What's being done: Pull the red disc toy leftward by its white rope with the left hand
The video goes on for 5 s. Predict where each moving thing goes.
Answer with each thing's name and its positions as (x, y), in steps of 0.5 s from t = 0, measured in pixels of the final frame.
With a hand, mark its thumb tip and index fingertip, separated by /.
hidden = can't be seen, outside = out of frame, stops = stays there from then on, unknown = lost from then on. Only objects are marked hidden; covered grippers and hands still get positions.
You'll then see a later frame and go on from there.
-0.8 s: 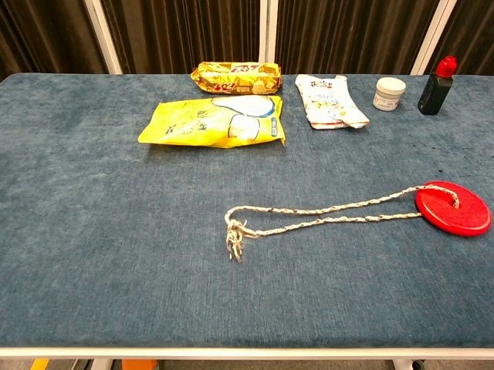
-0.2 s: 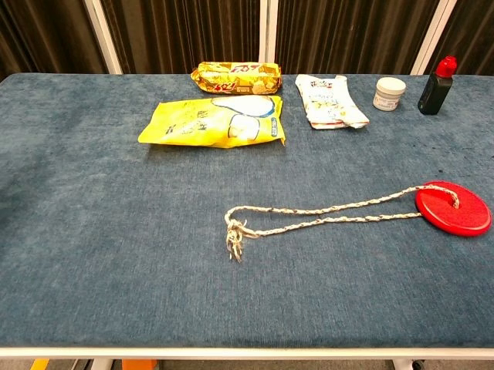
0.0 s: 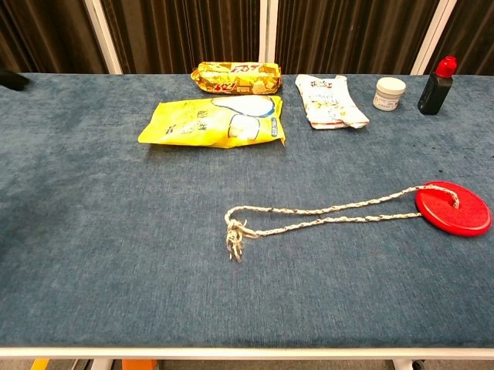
red disc toy: (453, 208) (453, 208) (453, 208) (453, 208) (450, 208) (410, 208) (357, 206) (217, 189) (79, 169) (47, 165) (45, 165)
white rope: (327, 216) (327, 216) (327, 216) (327, 215) (319, 212) (282, 208) (232, 179) (103, 135) (24, 139) (18, 139) (34, 136)
left robot hand: (0, 154)/(28, 82) (102, 225)/(169, 157) (170, 268)/(258, 205) (180, 264)/(261, 213) (172, 256)/(249, 209) (165, 232)/(207, 202) (135, 177)/(129, 168) outside outside outside (29, 141)/(75, 85)

